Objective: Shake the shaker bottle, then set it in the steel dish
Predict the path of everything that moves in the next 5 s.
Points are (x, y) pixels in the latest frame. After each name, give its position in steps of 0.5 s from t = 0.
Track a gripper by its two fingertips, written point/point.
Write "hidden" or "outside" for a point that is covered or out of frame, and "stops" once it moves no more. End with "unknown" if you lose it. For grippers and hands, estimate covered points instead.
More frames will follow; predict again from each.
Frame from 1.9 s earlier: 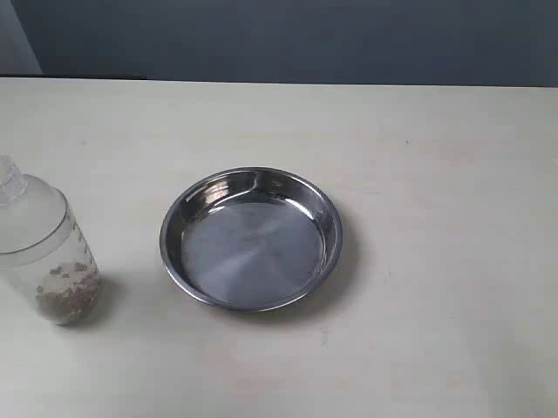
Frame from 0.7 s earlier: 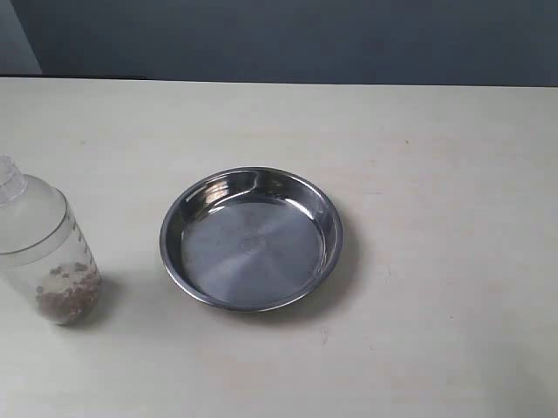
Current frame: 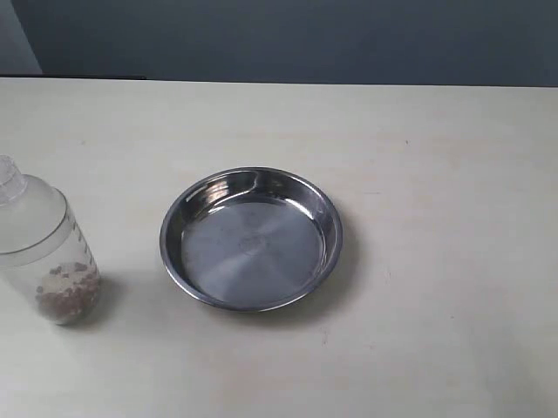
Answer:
clear plastic shaker bottle: (40, 244) (40, 244) (40, 244) (40, 244) (40, 244) (44, 240) (48, 236) (52, 232) (62, 234) (66, 235) (62, 231)
robot's left gripper: outside outside outside outside/(15, 179) outside/(28, 212) outside/(27, 237) outside/(30, 258) outside/(48, 252) outside/(60, 255) outside/(77, 300) outside/(65, 284)

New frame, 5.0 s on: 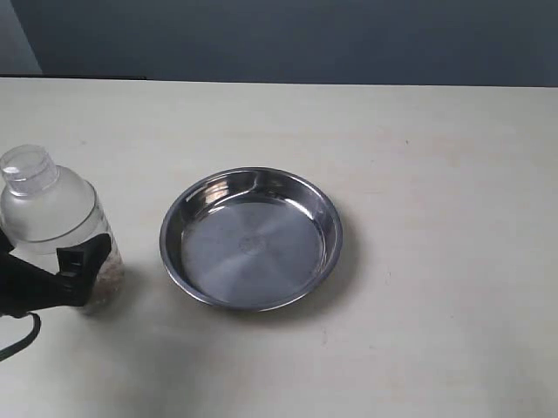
clear plastic shaker bottle: (62, 231) (63, 228) (67, 213) (76, 183) (85, 153) (114, 111) (174, 52) (225, 10) (240, 37) (240, 63) (242, 72)
robot's left gripper: outside/(65, 284) outside/(75, 278) outside/(76, 266) (1, 260)/(75, 266) (8, 254)/(80, 255) (53, 65)/(122, 68) (137, 25)/(217, 44) (184, 73)/(261, 96) (181, 26)/(265, 42) (185, 88)/(266, 108) (184, 46)/(269, 59)

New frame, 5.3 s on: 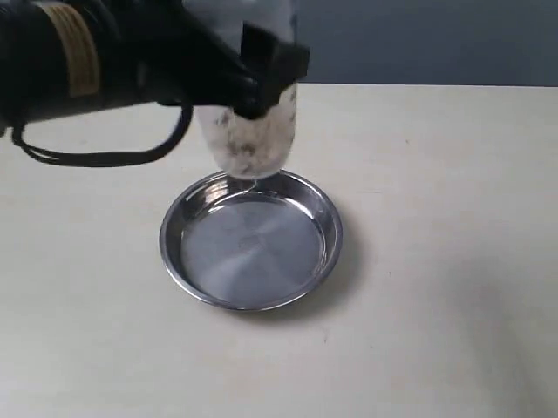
clear plastic shaker bottle: (244, 63) (246, 61) (236, 71) (232, 122) (233, 106) (233, 90) (232, 67) (229, 35) (233, 17) (251, 35) (253, 59)
robot's left gripper: (192, 67)/(274, 85) (187, 62)/(268, 87) (173, 68)/(256, 92) (169, 140)/(240, 168) (177, 70)/(252, 90) (185, 107)/(260, 115) (184, 120)/(257, 141) (179, 15)/(262, 23) (191, 100)/(267, 115) (204, 91)/(281, 117) (210, 137)/(283, 168)

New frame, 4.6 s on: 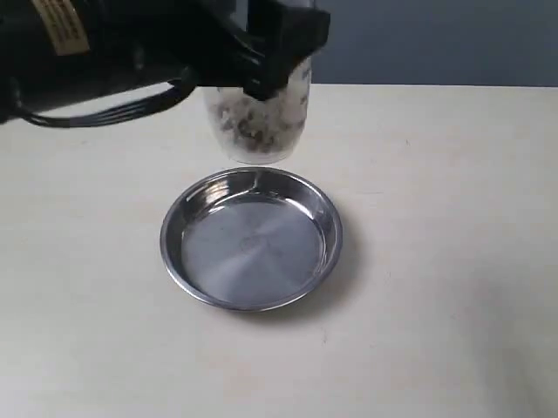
clear plastic shaker bottle: (255, 39) (253, 63) (248, 88) (237, 71) (228, 90) (218, 64) (218, 86) (212, 103) (184, 74) (188, 118) (171, 44)
robot's left gripper: (207, 41)/(289, 60) (205, 137)/(278, 170) (195, 39)/(277, 58) (187, 126)/(260, 155) (171, 27)/(254, 43) (170, 135)/(243, 162) (150, 9)/(234, 23) (167, 146)/(240, 169) (129, 50)/(210, 67) (136, 123)/(210, 145) (118, 44)/(200, 63)

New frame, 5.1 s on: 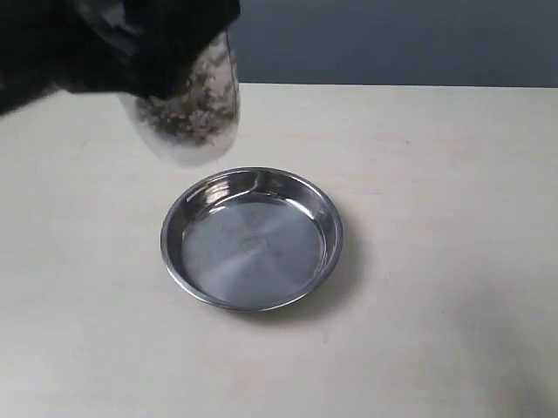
clear plastic shaker bottle: (166, 22) (174, 10) (203, 124) (208, 135) (209, 87) (223, 133) (228, 157) (221, 57) (238, 145) (167, 115) (235, 129)
robot's left gripper: (112, 26)/(194, 39) outside/(196, 1) (147, 104)/(224, 124) (139, 61)/(219, 74) (171, 170)/(244, 189) (159, 69)/(239, 87) (163, 48)/(244, 63) (165, 38)/(249, 59) (195, 157)/(269, 179) (125, 135)/(197, 146) (188, 126)/(256, 158)

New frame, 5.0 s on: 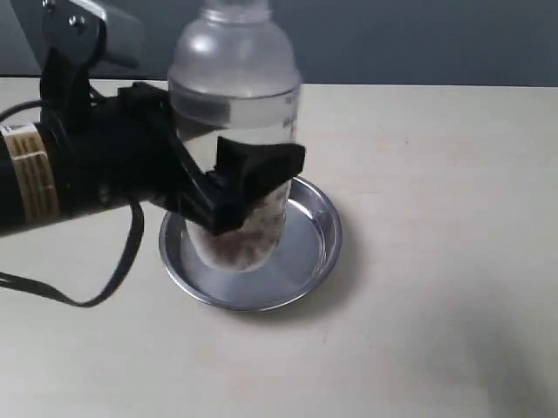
clear plastic shaker bottle: (235, 129) (229, 95) (240, 69) (242, 115) (254, 135) (251, 165) (252, 183) (254, 194) stops
robot's left gripper: (188, 126)/(256, 158) (193, 116)/(262, 135) (183, 21)/(261, 32) (190, 112)/(261, 133) (221, 146)/(284, 179) (218, 183)/(278, 207) (226, 209)/(283, 242) (217, 195)/(283, 236) (194, 100)/(274, 140) (38, 59)/(41, 60) outside

